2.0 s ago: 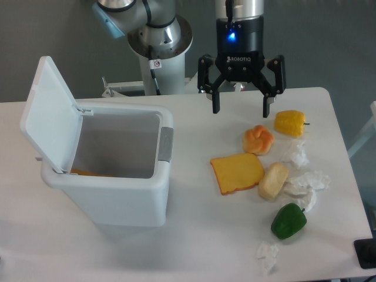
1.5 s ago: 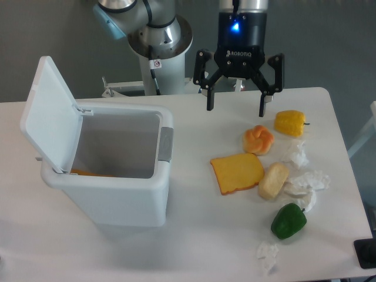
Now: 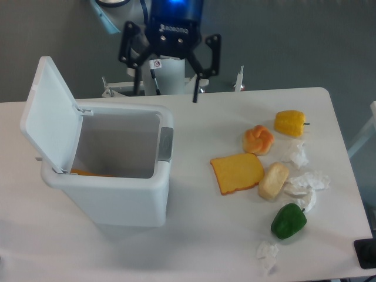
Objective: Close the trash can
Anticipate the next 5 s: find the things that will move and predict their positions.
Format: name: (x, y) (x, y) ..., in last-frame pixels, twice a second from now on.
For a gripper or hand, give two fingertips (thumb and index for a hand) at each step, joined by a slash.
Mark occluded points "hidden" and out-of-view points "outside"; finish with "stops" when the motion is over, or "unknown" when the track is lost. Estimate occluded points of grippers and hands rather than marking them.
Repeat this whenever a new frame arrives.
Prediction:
white trash can lid: (52, 116) (52, 116) (52, 116) (52, 116) (52, 116) (52, 116) (52, 116) (52, 116) (59, 116) (66, 116) (82, 121)
gripper: (191, 100)/(136, 92) (147, 95)/(90, 80) (101, 89)/(43, 66) (60, 81)/(3, 51) (27, 75)/outside outside outside outside outside (17, 107)/outside (58, 118)/(10, 94)

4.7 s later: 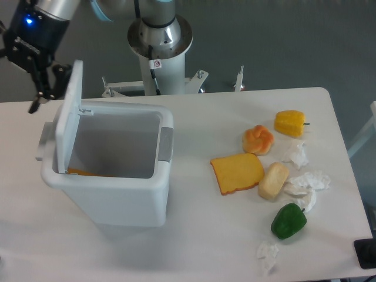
white trash can lid: (69, 116) (86, 123) (93, 128) (98, 132) (102, 136) (104, 139) (105, 139) (105, 140) stops
gripper: (32, 112)/outside (70, 120)/(22, 97) (92, 133)/(46, 113) (109, 138)/(63, 120) (123, 140)/(77, 123) (135, 140)/(90, 125) (136, 140)/(91, 126) (142, 141)/(98, 128) (143, 141)/(99, 129) (143, 143)/(99, 130) (143, 145)/(100, 133)

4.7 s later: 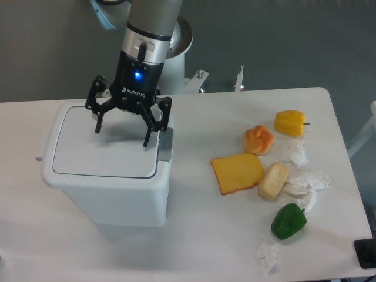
gripper: (143, 144)/(99, 131) (143, 146)/(100, 133) (144, 148)/(100, 135) (144, 148)/(100, 135) (143, 148)/(100, 135) (143, 148)/(100, 135) (141, 147)/(98, 134) (141, 146)/(99, 133) (147, 144)/(102, 131) (177, 135)/(131, 126) (233, 115)/(186, 111)

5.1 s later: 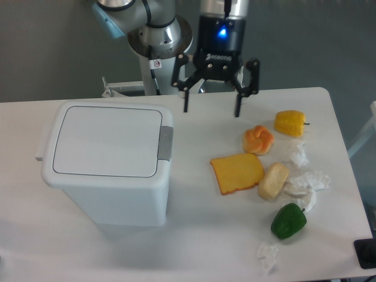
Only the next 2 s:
human hand: outside outside outside (133, 203)/(146, 176) (125, 126)/(146, 98)
gripper: (237, 113)/(190, 109) (267, 88)/(222, 83) (294, 59)/(253, 51) (324, 35)/(286, 27) (329, 29)/(296, 18)

